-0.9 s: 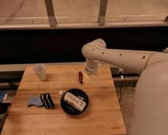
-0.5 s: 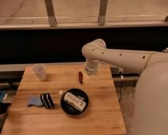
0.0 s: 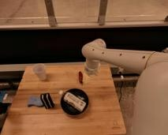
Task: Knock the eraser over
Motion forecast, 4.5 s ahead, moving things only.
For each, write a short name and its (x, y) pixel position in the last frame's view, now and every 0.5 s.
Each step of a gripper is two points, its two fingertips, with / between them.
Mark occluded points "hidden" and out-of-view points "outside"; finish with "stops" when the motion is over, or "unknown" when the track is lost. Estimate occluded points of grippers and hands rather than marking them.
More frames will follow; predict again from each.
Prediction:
black and white striped eraser: (47, 101) (47, 101) (47, 101) (47, 101) (47, 101) (47, 101) (47, 101) (47, 101) (48, 100) (49, 94)
robot's right gripper: (84, 84)/(94, 75) (84, 84)/(94, 75) (87, 82)/(91, 78) (84, 82)/(85, 81) (68, 91)/(68, 90) (65, 92)/(66, 91) (62, 95)/(63, 94) (53, 107)/(54, 106) (47, 110)/(48, 109) (46, 96)/(46, 95)

